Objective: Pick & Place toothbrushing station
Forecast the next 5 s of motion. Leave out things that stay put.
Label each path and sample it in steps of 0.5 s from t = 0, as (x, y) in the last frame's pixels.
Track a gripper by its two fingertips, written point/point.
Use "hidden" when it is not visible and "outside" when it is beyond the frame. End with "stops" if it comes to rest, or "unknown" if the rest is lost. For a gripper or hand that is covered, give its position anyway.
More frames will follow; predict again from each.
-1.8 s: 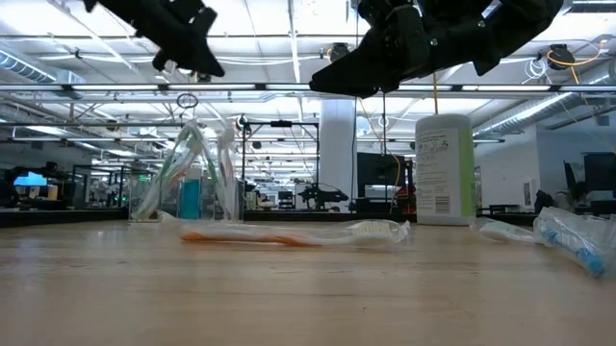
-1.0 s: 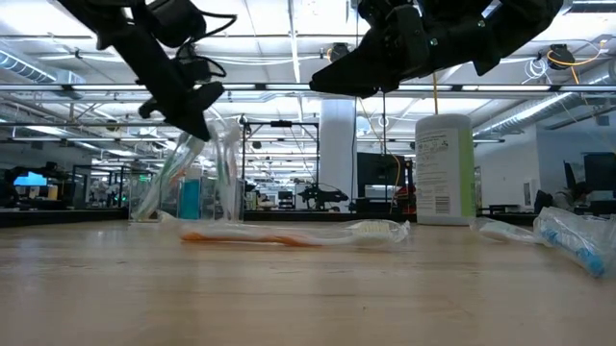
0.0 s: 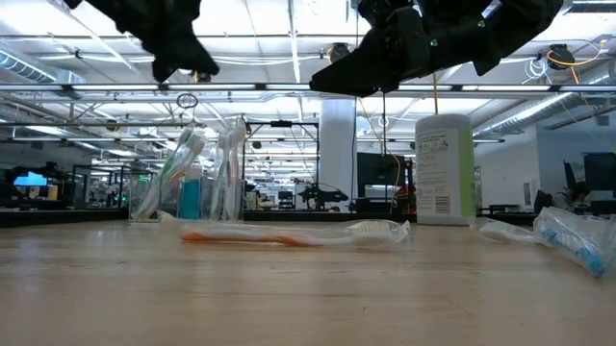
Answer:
wrapped orange toothbrush: (185, 226) (185, 226) (185, 226) (166, 227) (149, 209) (142, 175) (165, 117) (182, 134) (163, 130) (161, 134) (168, 132)
robot's left gripper: (219, 74)/(219, 72) (175, 145)/(175, 144) (166, 190)/(176, 186) (161, 222)/(175, 224) (176, 226)/(178, 226) (208, 144)/(208, 144) (187, 75)/(187, 75) (189, 99)/(190, 99) (172, 93)/(172, 93) (174, 101)/(175, 101) (173, 104)/(174, 104)

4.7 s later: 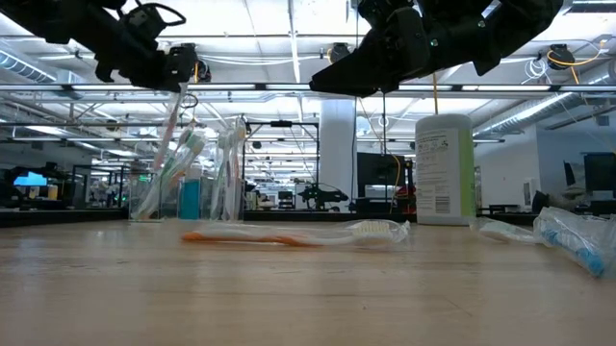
wrapped orange toothbrush: (168, 129) (167, 134) (166, 138) (161, 140) (161, 145) (155, 161) (157, 166) stops
wrapped blue toothbrush: (570, 244) (570, 244) (570, 244) (570, 244) (570, 244) (570, 244) (570, 244) (570, 244) (570, 244) (566, 244) (548, 241)
robot's left gripper: (180, 89)/(180, 89) (173, 99)/(174, 99) (173, 100)/(174, 100) (171, 95)/(172, 95) (173, 117)/(174, 117) (159, 133)/(163, 133) (147, 145)/(158, 148) (168, 88)/(179, 87) (185, 99)/(193, 97) (193, 91)/(201, 87) (194, 91)/(202, 86)
robot's right gripper: (315, 78)/(313, 85) (315, 78)/(313, 85) (315, 78)/(313, 85) (315, 79)/(313, 86) (315, 79)/(313, 86) (315, 79)/(313, 87) (315, 79)/(314, 87) (316, 80)/(314, 88) (379, 109)/(366, 121) outside outside

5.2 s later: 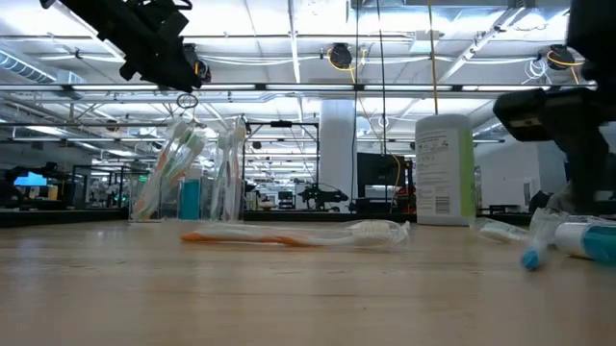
wrapped blue toothbrush: (541, 240) (541, 240) (539, 240) (513, 239) (502, 238) (495, 237) (491, 237) (489, 236) (495, 235) stops
small blue mouthwash bottle: (597, 242) (597, 242) (596, 242) (577, 246) (574, 249) (504, 247) (486, 245) (493, 246) (418, 130) (349, 129) (308, 128)
robot's left gripper: (194, 91)/(202, 86) (194, 91)/(202, 86) (194, 91)/(202, 86) (193, 91)/(202, 86) (193, 91)/(202, 86) (193, 91)/(202, 86) (193, 91)/(202, 86) (193, 91)/(202, 86) (204, 80)/(212, 72) (251, 73)/(252, 56) (306, 106)/(308, 90)
robot's right gripper: outside/(576, 197) (583, 205)/(529, 190) (602, 206)/(564, 196) (564, 220)/(535, 208) (565, 224)/(534, 210) (538, 226)/(510, 214) (538, 229)/(500, 219) (539, 244)/(503, 234) (439, 147)/(421, 132) (331, 112)/(325, 98) (337, 130)/(330, 117)

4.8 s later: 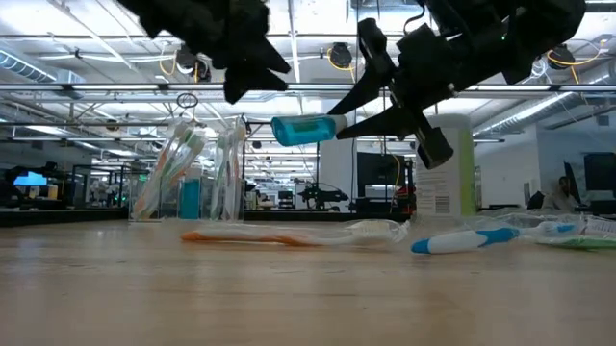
small blue mouthwash bottle: (308, 129) (307, 127) (306, 125) (304, 127) (304, 131) (267, 118) (238, 126) (213, 140) (189, 153) (185, 163) (178, 187)
robot's left gripper: (286, 88)/(287, 72) (322, 125)/(326, 108) (324, 141)/(328, 125) (326, 139)/(330, 124) (326, 138)/(329, 128) (301, 134)/(302, 126) (247, 48)/(249, 43) (214, 117)/(220, 115) (197, 145)/(205, 144) (199, 158)/(207, 157) (196, 158)/(209, 157)
robot's right gripper: (337, 130)/(330, 117) (338, 133)/(332, 120) (336, 129)/(330, 116) (335, 126)/(329, 110) (335, 126)/(329, 111) (334, 123)/(327, 107) (332, 124)/(325, 104) (332, 123)/(326, 104) (330, 119)/(325, 102) stops

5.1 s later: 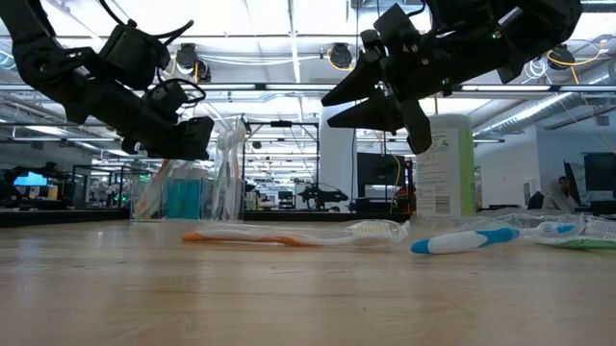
wrapped blue toothbrush: (495, 235) (495, 235) (495, 235) (495, 235) (495, 235) (413, 198) (330, 161) (248, 123) (244, 143) (240, 162) (240, 165)
robot's left gripper: (196, 158)/(209, 157) (199, 138)/(212, 138) (196, 74)/(205, 68) (196, 75)/(205, 69) (196, 69)/(205, 63) (195, 69)/(205, 62) (195, 68)/(205, 61) (191, 60)/(202, 58) (185, 63)/(197, 63) stops
robot's right gripper: (330, 119)/(325, 102) (327, 110)/(321, 97) (334, 106)/(327, 103) (454, 151)/(431, 158) (529, 226)/(497, 218) (511, 234)/(501, 231) (363, 84)/(362, 83) (280, 101)/(279, 100) (281, 139)/(280, 138) (259, 137)/(254, 129) (262, 119)/(261, 99)

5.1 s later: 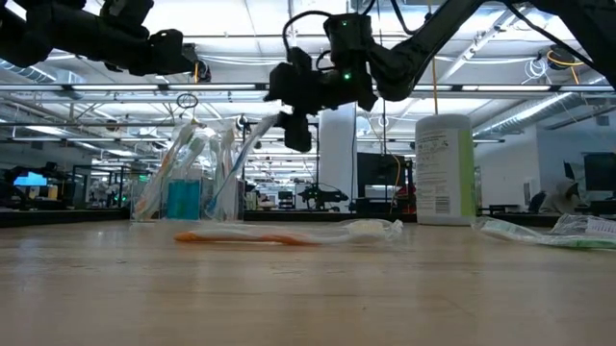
robot's left gripper: (184, 67)/(195, 66) (184, 69)/(196, 69) (202, 65)/(210, 64) (264, 98)/(264, 98) (266, 126)/(266, 126) (244, 108)/(244, 108) (288, 103)/(287, 102) (331, 105)/(330, 103) (332, 175)/(330, 171) (347, 239)/(345, 234) (336, 207)/(336, 207)
robot's right gripper: (269, 119)/(270, 101) (323, 154)/(326, 143) (329, 150)/(329, 149) (371, 95)/(371, 95) (393, 78)/(393, 78) (393, 79)/(393, 79) (389, 75)/(389, 75) (388, 79)/(388, 79) (386, 72)/(386, 72) (386, 60)/(386, 60) (385, 55)/(385, 55)

